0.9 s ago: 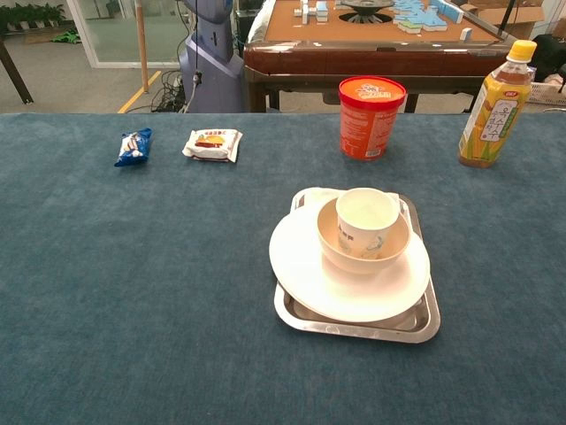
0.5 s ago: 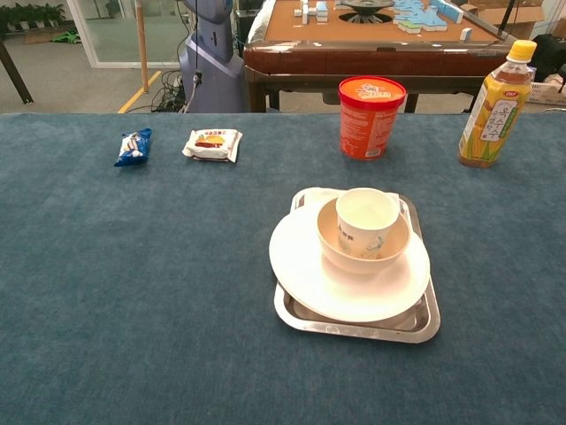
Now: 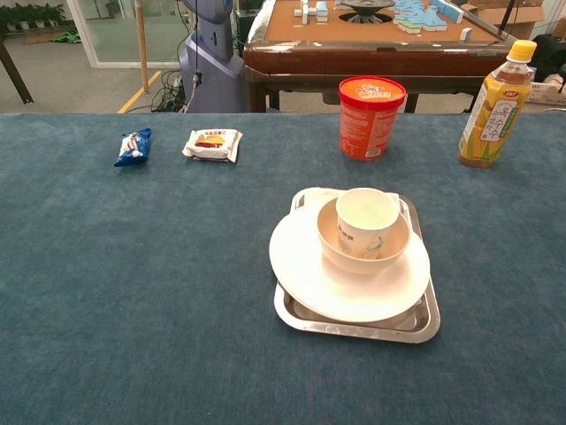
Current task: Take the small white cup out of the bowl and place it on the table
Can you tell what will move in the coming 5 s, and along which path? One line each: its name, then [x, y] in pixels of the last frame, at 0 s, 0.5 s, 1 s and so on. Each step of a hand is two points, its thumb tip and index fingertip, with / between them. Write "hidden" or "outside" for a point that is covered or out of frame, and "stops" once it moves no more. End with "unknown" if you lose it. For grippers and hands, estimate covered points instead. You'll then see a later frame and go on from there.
small white paper cup: [365, 225] [365, 225] [365, 225] [365, 225] [365, 225] [365, 225] [365, 225] [367, 226] [376, 214] [386, 189] [413, 156]
robot hand: outside [512, 161]/[514, 146] [458, 197]/[449, 175] [421, 217]/[405, 192] [404, 228]/[386, 203] [394, 232]/[379, 212] [391, 232]/[379, 218] [392, 233]/[390, 222] [392, 228]/[396, 216] [395, 209]/[403, 197] [417, 179]/[431, 167]

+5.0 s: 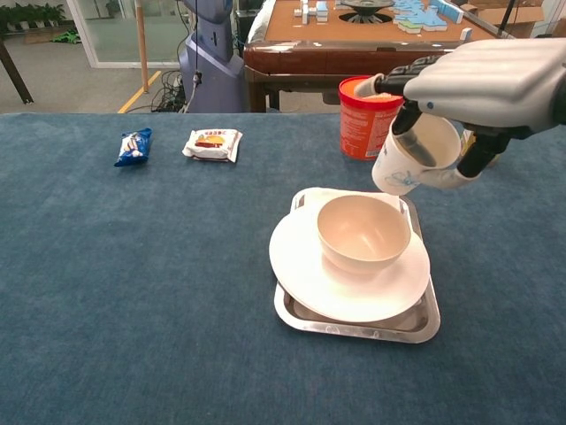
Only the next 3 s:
small white paper cup: [416, 153] [489, 193] [548, 241] [564, 300] [561, 317] stops
robot hand: [419, 177]/[433, 165] [495, 220]/[511, 206] [563, 271]/[564, 257] [564, 330]/[564, 314] [564, 333]/[564, 308] outside outside

